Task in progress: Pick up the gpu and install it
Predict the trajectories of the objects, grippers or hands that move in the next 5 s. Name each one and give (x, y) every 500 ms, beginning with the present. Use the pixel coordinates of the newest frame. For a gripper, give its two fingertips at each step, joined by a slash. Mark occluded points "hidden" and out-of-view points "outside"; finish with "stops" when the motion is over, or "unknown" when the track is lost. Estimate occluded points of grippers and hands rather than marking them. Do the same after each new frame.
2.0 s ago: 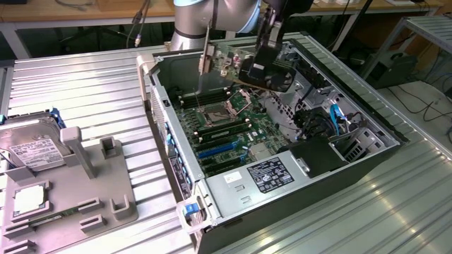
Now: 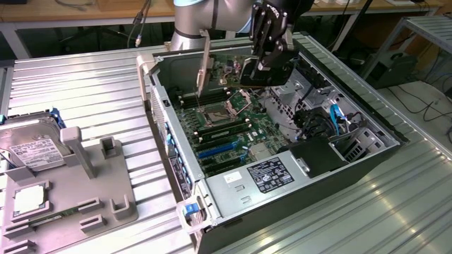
green graphics card with metal bracket: (245, 69) (245, 70) (245, 71) (246, 73) (247, 74) (249, 76) (250, 77) (250, 78) stops

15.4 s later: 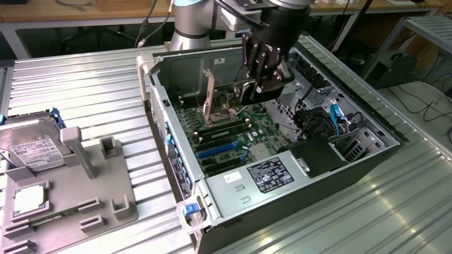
green graphics card with metal bracket: (242, 95) (241, 94) (241, 94) (240, 94) (239, 96) (238, 98) (237, 101) (235, 103) (233, 106) (231, 108) (229, 110)
gripper: (251, 91)/(255, 97) (250, 91)/(254, 97) (249, 89)/(253, 96) (248, 90)/(252, 97) (247, 93)/(251, 99) (246, 95)/(251, 101) (246, 97)/(250, 103) (243, 99)/(247, 106) (242, 102)/(246, 108) (239, 105)/(243, 111) (237, 107)/(241, 113)

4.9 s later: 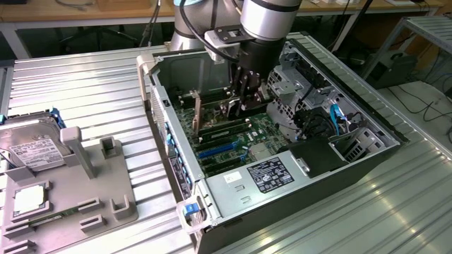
green graphics card with metal bracket: (230, 110) (229, 112) (229, 113) (229, 115) (229, 117) (230, 118) (230, 119) (229, 120) stops
gripper: (237, 107)/(241, 113) (236, 109)/(240, 116) (236, 111)/(240, 117) (236, 112)/(240, 119) (236, 114)/(240, 120) (237, 115)/(241, 121) (237, 116)/(241, 122) stops

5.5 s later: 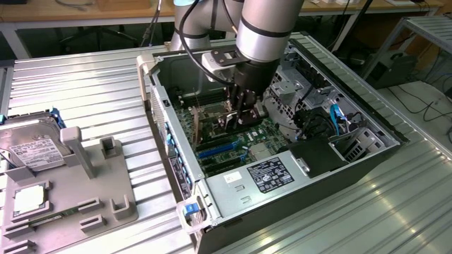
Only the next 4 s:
green graphics card with metal bracket: (228, 123) (228, 124) (227, 125) (227, 126) (226, 127) (226, 129) (225, 130) stops
gripper: (235, 119)/(238, 126) (234, 121)/(238, 127) (234, 121)/(238, 127) (233, 122)/(237, 129) (233, 124)/(236, 130) (232, 125)/(236, 131) (232, 127)/(236, 133) stops

